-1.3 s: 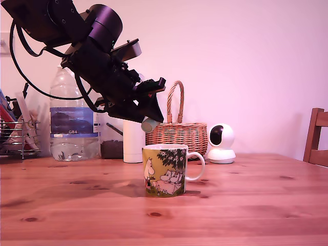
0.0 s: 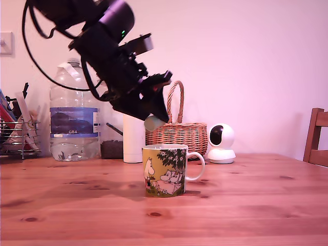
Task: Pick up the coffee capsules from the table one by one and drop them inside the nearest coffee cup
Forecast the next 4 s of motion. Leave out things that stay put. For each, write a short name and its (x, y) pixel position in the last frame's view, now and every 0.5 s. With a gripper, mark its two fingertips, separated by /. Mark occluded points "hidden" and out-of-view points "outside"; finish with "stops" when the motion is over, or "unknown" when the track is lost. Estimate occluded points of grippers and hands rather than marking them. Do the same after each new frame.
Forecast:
pale green coffee capsule: (154, 122) (155, 127) (158, 132) (162, 138) (161, 142) (163, 144) hidden hidden hidden
gripper: (155, 122)/(166, 121) (157, 135)/(169, 134) (160, 123)/(172, 121) (164, 149)/(176, 148) (164, 147)/(175, 146) (165, 145)/(177, 145) (163, 141)/(186, 141) (169, 134)/(185, 133) (173, 78)/(173, 78)

